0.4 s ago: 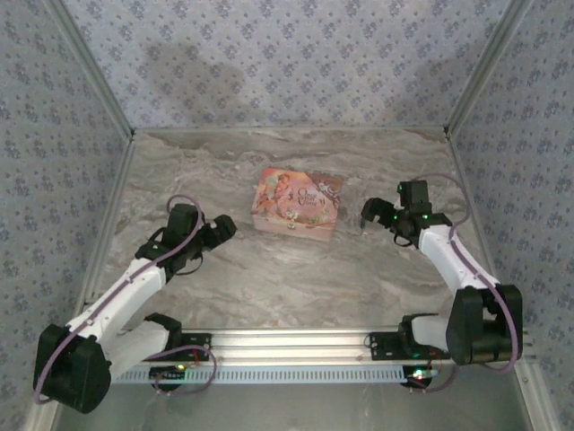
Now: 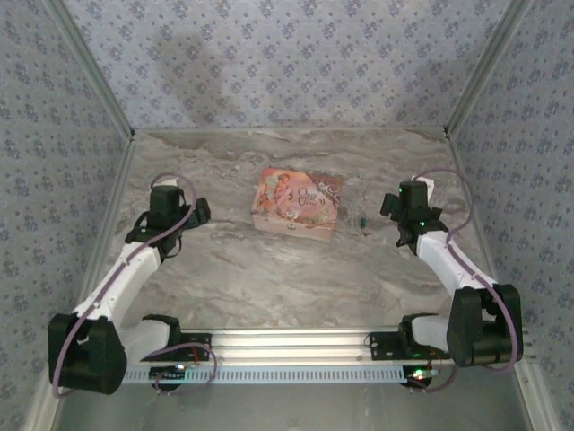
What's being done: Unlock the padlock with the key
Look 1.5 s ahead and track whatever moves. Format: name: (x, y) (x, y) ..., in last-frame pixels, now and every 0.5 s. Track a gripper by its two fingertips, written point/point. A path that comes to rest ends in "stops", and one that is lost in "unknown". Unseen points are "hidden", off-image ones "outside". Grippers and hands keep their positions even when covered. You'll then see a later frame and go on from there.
robot's left gripper: (170, 215)/(201, 206) (159, 217)/(189, 211) (162, 209)/(192, 206) (162, 207)/(192, 204)

